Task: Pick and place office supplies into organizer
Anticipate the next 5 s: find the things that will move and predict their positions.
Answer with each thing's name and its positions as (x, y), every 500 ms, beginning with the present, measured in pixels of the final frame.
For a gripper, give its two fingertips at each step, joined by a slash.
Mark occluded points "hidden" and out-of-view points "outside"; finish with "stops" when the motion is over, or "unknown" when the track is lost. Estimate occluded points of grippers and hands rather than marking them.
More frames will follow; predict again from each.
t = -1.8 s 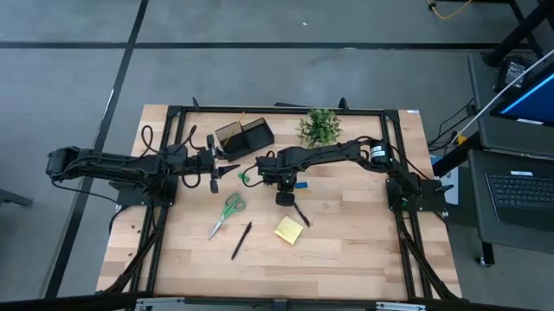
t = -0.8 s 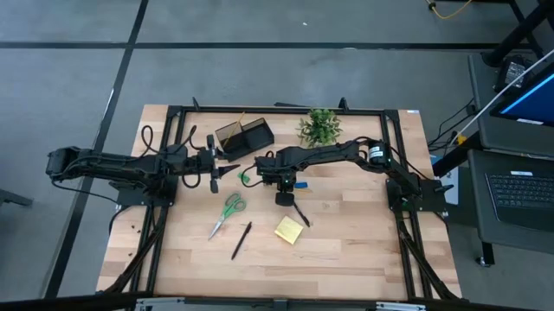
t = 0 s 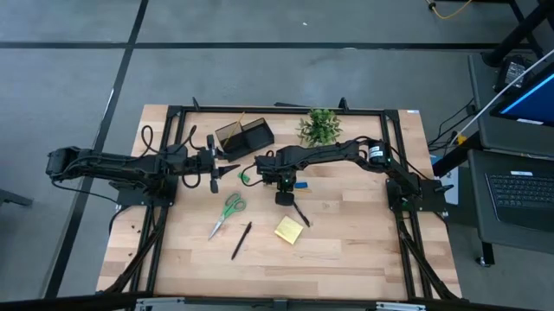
robot's left gripper: (240, 158)/(241, 165) (240, 158)/(241, 165) (240, 158)/(241, 165) (233, 153)/(234, 160) (232, 154)/(232, 161) (233, 161)/(233, 168) (235, 163)/(235, 170) (242, 172)/(243, 179) (246, 173)/(245, 181) (243, 174)/(241, 181) (242, 178)/(241, 182)
robot's right gripper: (285, 190)/(285, 189) (285, 190)/(286, 189) (281, 188)/(281, 187) (274, 182)/(274, 182) (266, 175)/(267, 174) (267, 178)/(267, 178) (275, 178)/(275, 177) (282, 184)/(282, 183) (283, 192)/(283, 191) stops

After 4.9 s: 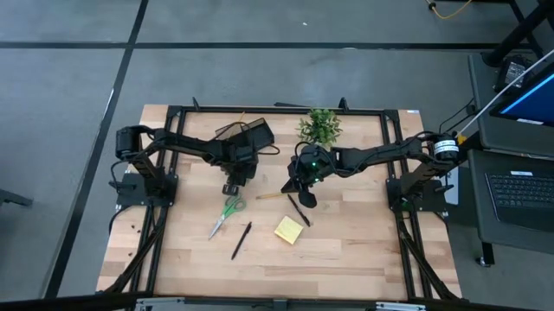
robot's left gripper: (242, 178)/(240, 183) (244, 176)/(244, 179) (241, 148)/(241, 152) (237, 141)/(238, 145) (234, 143)/(235, 146) (235, 142)/(236, 145) (233, 145)/(235, 148) (232, 146)/(234, 150) (233, 148)/(236, 154) (248, 147)/(249, 153) (246, 148)/(247, 155)

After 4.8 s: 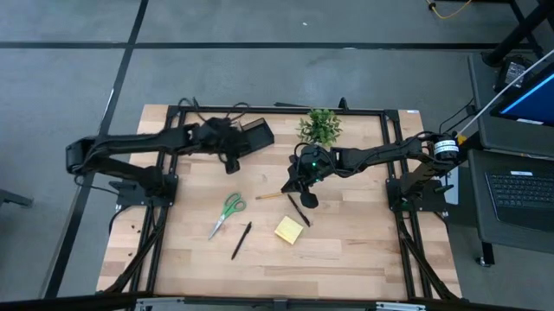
green-handled scissors: (228, 213) (228, 213) (228, 213) (228, 213) (227, 213) (222, 211) (224, 195) (222, 159) (206, 129) (208, 122) (212, 118)
robot's left gripper: (247, 144)/(249, 150) (241, 163)/(242, 170) (236, 183)/(238, 191) (230, 190)/(232, 199) (230, 193)/(231, 201) (232, 196)/(232, 197) (237, 183)/(238, 184) (223, 138)/(223, 138) (196, 113)/(197, 113) (197, 110)/(198, 110) (203, 105)/(204, 105)

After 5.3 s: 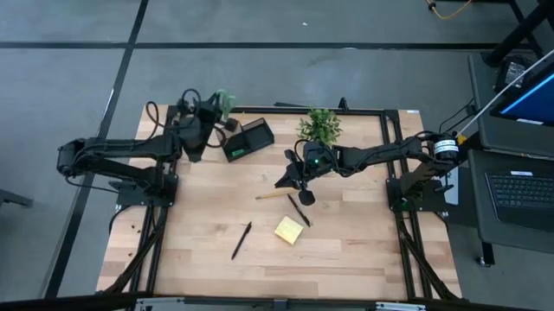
green-handled scissors: (223, 110) (222, 111) (228, 118) (232, 122) (235, 126) stops
robot's left gripper: (217, 93)/(218, 93) (211, 97)/(212, 97) (221, 104)/(222, 104) (230, 111)/(231, 111) (233, 110)/(237, 113) (225, 104)/(232, 108) (229, 124)/(235, 130) (237, 166)/(241, 173) (231, 177)/(235, 184) stops
robot's right gripper: (276, 187)/(275, 186) (276, 187)/(275, 186) (276, 184)/(275, 182) (276, 184)/(275, 182) (276, 184)/(275, 182) (276, 184)/(276, 183) (278, 186)/(278, 185) (278, 197)/(277, 192) (276, 200)/(274, 192) stops

